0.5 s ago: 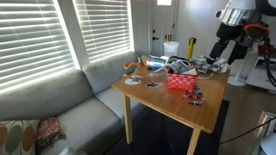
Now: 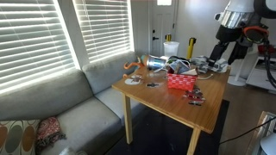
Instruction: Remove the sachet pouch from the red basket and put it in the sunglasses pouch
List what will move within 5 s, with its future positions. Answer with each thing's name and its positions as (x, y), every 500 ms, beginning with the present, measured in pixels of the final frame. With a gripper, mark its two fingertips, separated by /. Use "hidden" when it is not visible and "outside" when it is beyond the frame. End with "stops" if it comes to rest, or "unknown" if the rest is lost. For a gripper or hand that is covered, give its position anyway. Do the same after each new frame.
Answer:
silver sachet pouch: (179, 68) (179, 68) (179, 68) (179, 68) (179, 68) (179, 68) (180, 68) (180, 68) (179, 67) (175, 61) (175, 51)
gripper: (217, 59)/(210, 66) (208, 54)/(197, 59) (192, 56)/(176, 58) (187, 56)/(171, 60) (188, 57)/(172, 61) (183, 61)/(167, 65) (179, 62)/(167, 65) (174, 63)/(171, 64) (172, 62)/(172, 62) (171, 53)/(171, 53) (173, 43)/(172, 43)

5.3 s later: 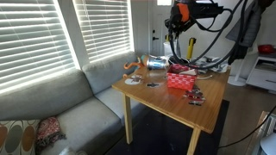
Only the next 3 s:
silver sachet pouch: (177, 46) (192, 42) (203, 42) (196, 47) (184, 49) (180, 52) (180, 55)
gripper: (176, 37)/(176, 37) (192, 27)/(192, 27) (202, 33)/(202, 33) (196, 39)/(196, 39) (181, 40)/(181, 40) (177, 46)/(177, 46) (180, 48)/(174, 49)

